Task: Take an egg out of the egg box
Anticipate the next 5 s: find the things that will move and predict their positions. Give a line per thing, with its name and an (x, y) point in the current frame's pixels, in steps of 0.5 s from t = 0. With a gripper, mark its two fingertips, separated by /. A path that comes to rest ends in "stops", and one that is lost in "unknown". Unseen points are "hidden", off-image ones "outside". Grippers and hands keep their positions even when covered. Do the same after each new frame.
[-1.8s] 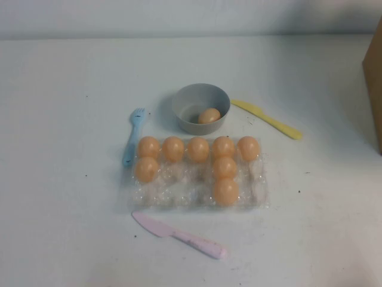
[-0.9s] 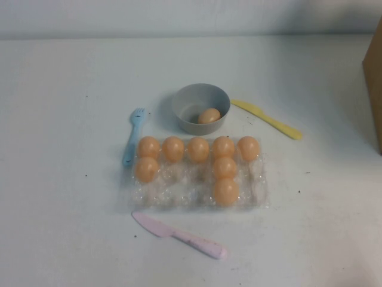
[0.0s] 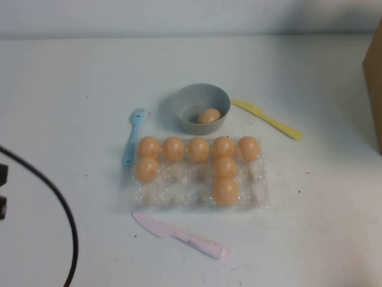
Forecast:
clear plastic egg box: (198, 173) (198, 173) (198, 173) (198, 173) (198, 173) (198, 172) (199, 168) (199, 165) stops
robot's left gripper: (1, 175)/(1, 175) (105, 156)/(105, 156) (132, 166)/(152, 181) (138, 156)/(160, 168) (129, 154)/(141, 176) (140, 154)/(150, 176) (144, 158)/(152, 180) (147, 159)/(152, 171) (146, 158)/(149, 165) (144, 158)/(147, 166) (143, 158)/(151, 177)

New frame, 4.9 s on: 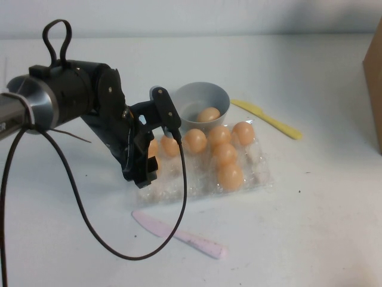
brown egg: (149, 167) hidden hidden hidden (181, 79) hidden (187, 111) stops
robot's left gripper: (143, 157)/(150, 177) (144, 160)/(149, 175) (143, 145)/(150, 161) (165, 78)/(178, 91) (176, 84)/(190, 92) (177, 90)/(196, 99) (165, 46)/(168, 48) (71, 79)/(71, 79) (34, 156)/(35, 156) (34, 209)/(34, 209) outside

